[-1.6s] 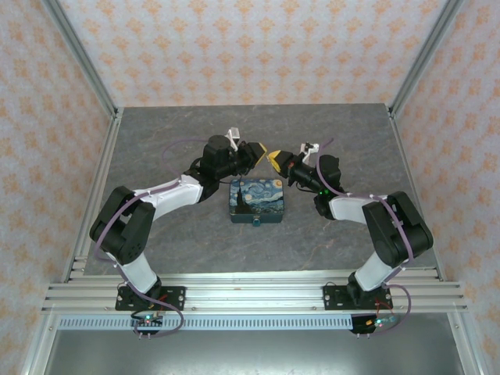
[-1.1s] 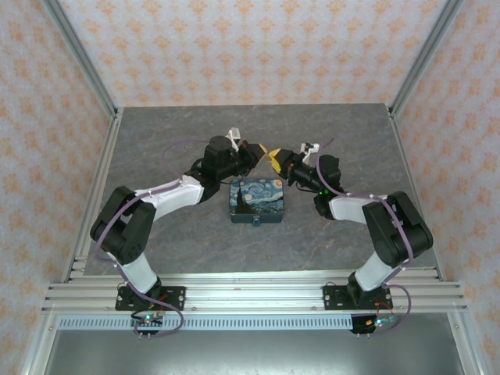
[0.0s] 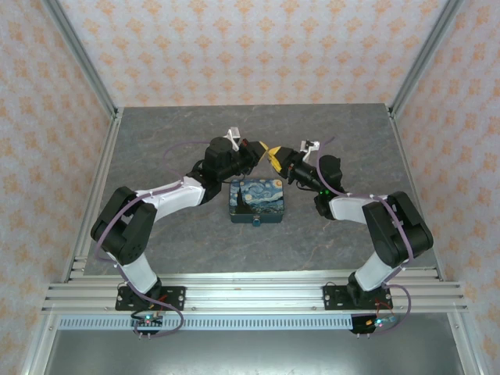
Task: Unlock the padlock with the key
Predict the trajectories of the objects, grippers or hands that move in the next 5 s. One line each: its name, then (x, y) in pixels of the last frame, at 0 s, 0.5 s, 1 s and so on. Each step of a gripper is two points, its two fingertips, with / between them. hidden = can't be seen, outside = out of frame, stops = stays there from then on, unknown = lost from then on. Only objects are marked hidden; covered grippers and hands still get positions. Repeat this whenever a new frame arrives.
Starry Night tin box: (256, 200) (256, 200) (256, 200) (256, 200) (256, 199) (254, 196) (252, 193) (251, 190) (249, 188) stops
small silver key: (268, 152) (268, 153) (267, 154) (268, 158) (272, 166) (271, 168) (270, 170) (269, 171) (268, 169) stops
robot's left gripper: (267, 148)/(267, 148) (266, 146)/(266, 146) (265, 149)/(265, 149) (262, 155)/(264, 150) (238, 178)/(253, 168) (240, 231)/(257, 232) (245, 229)/(262, 231) (242, 211)/(259, 211) (243, 210)/(259, 213) (245, 208)/(261, 212) (250, 205)/(264, 205)
robot's right gripper: (270, 151)/(270, 155) (270, 153)/(270, 154) (270, 155)/(270, 155) (271, 156)/(271, 156) (279, 169)/(279, 169) (282, 172)/(282, 172) (279, 179)/(279, 179) (272, 170)/(272, 170) stops

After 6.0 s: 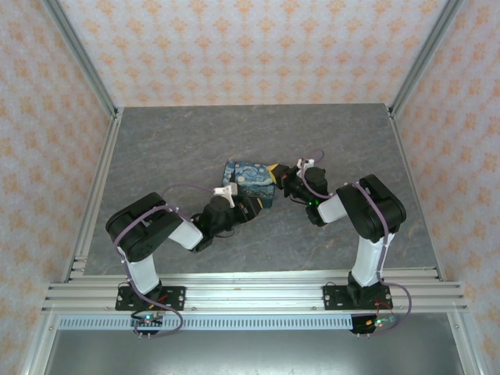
small silver key: (266, 167) (266, 167) (266, 167) (266, 167) (266, 167) (266, 167) (266, 166) (262, 166) (263, 164) (272, 175) (259, 201)
robot's left gripper: (251, 206)/(261, 202) (252, 207)/(259, 204) (254, 206)/(257, 204) (256, 207)/(261, 205) (257, 211)/(263, 207) (257, 210)/(262, 207) (258, 209)/(261, 207) (255, 204)/(256, 203) (247, 201)/(248, 200) stops
robot's right gripper: (269, 168)/(269, 168) (269, 168)/(269, 168) (269, 168)/(269, 168) (269, 168)/(269, 168) (269, 168)/(269, 168) (269, 168)/(269, 168) (269, 167)/(269, 167) (264, 167)/(264, 167) (264, 166)/(264, 166) (275, 176)/(275, 176) (264, 201)/(264, 201)

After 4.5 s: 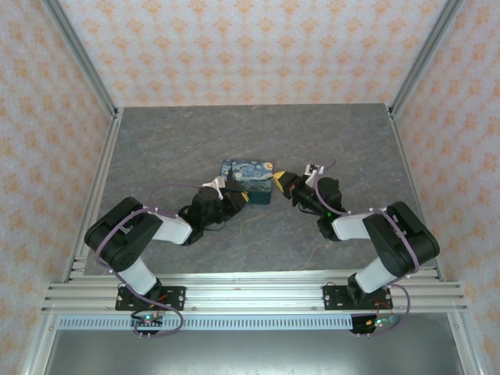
small teal padlock: (248, 200) (249, 199) (250, 196) (250, 195) (250, 195) (250, 195) (248, 194) (248, 193) stops
small silver key: (272, 175) (259, 201) (260, 202) (259, 202) (255, 200) (254, 198) (253, 196) (252, 195) stops
robot's left gripper: (246, 199)/(246, 198) (246, 198)/(247, 198) (247, 195)/(248, 194) (248, 194)/(248, 193) (248, 194)/(248, 193) (247, 194)/(248, 193) (246, 192)/(247, 192) (246, 192)/(246, 191) (245, 191)/(246, 190) (246, 188)/(246, 187) (244, 186)/(245, 186)
robot's right gripper: (275, 175)/(275, 175) (264, 200)/(264, 200) (264, 202)/(264, 202) (263, 202)/(263, 202) (260, 200)/(260, 200) (259, 198)/(259, 198) (257, 196)/(257, 196) (257, 194)/(257, 194) (256, 192)/(256, 192) (254, 188)/(254, 188) (251, 186)/(251, 186)

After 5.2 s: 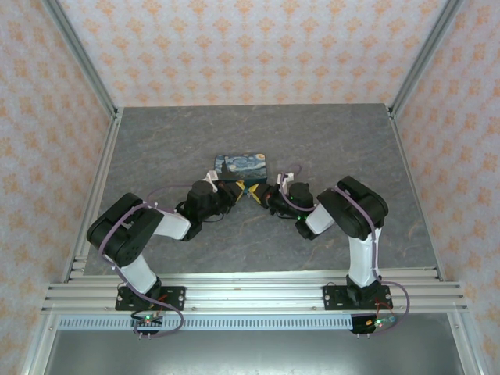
small teal padlock: (245, 190) (247, 193) (249, 195) (251, 198) stops
small silver key: (249, 193) (251, 197) (252, 200) (253, 203) (254, 206) (255, 209) hidden hidden hidden hidden (252, 207)
robot's left gripper: (244, 189)/(244, 188) (244, 192)/(244, 192) (245, 194)/(245, 193) (246, 198)/(247, 198) (248, 199)/(249, 199) (250, 199)/(251, 198) (251, 199)/(252, 199) (251, 199)/(252, 198) (250, 198)/(251, 198) (250, 201)/(252, 198) (236, 211)/(249, 202)
robot's right gripper: (251, 189)/(251, 189) (251, 193)/(251, 193) (251, 192)/(252, 196) (263, 193)/(267, 204) (261, 197)/(269, 199) (257, 209)/(268, 207) (255, 207)/(265, 203) (255, 205)/(260, 203) (257, 204)/(257, 204) (258, 200)/(271, 200) (253, 198)/(264, 200)

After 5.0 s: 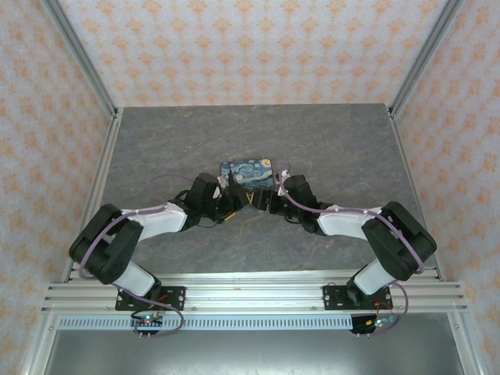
Starry Night tin box: (247, 180) (241, 169) (241, 169) (241, 169) (241, 169) (241, 169) (246, 176) (248, 177) (249, 178) stops
small teal padlock: (250, 199) (250, 196) (250, 195) (250, 194) (250, 193) (251, 193) (258, 196) (261, 197) stops
robot's left gripper: (236, 212)/(249, 202) (225, 206)/(242, 195) (219, 205)/(239, 193) (216, 198)/(236, 186) (216, 200)/(236, 187) (216, 199)/(236, 186) (218, 196)/(238, 184) (219, 195)/(239, 183) (219, 193)/(240, 182) (215, 189)/(240, 181) (210, 192)/(236, 187)
robot's right gripper: (253, 198)/(264, 200) (246, 179)/(258, 182) (257, 198)/(268, 201) (256, 199)/(267, 201) (248, 193)/(255, 194) (254, 194)/(254, 194) (262, 198)/(262, 198) (262, 200)/(267, 201) (265, 202)/(267, 202) stops

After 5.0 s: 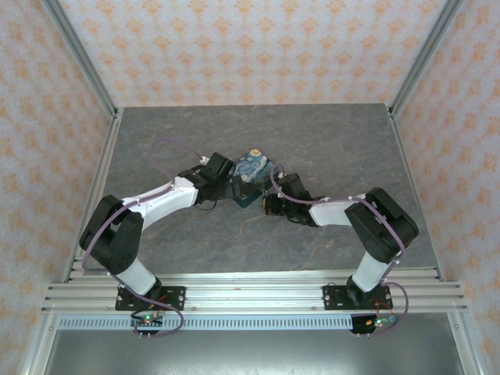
small teal padlock: (265, 198) (265, 197) (265, 194) (264, 191) (266, 187) (272, 187) (284, 193) (292, 210) stops
small silver key: hidden hidden hidden hidden hidden hidden (278, 203) (285, 218) stops
robot's left gripper: (209, 192)/(236, 187) (210, 191)/(237, 187) (212, 190)/(239, 186) (213, 190)/(239, 186) (215, 190)/(241, 185) (215, 190)/(241, 185) (215, 193)/(242, 189) (211, 182)/(238, 177) (169, 165)/(200, 159) (125, 178)/(155, 170) (136, 182)/(164, 175)
robot's right gripper: (267, 203)/(267, 203) (267, 202)/(267, 202) (265, 199)/(265, 199) (266, 197)/(266, 197) (266, 192)/(266, 192) (270, 187)/(270, 187) (283, 198)/(283, 198) (291, 212)/(300, 219) (317, 176)/(340, 190) (355, 161)/(382, 175) (343, 171)/(370, 179)

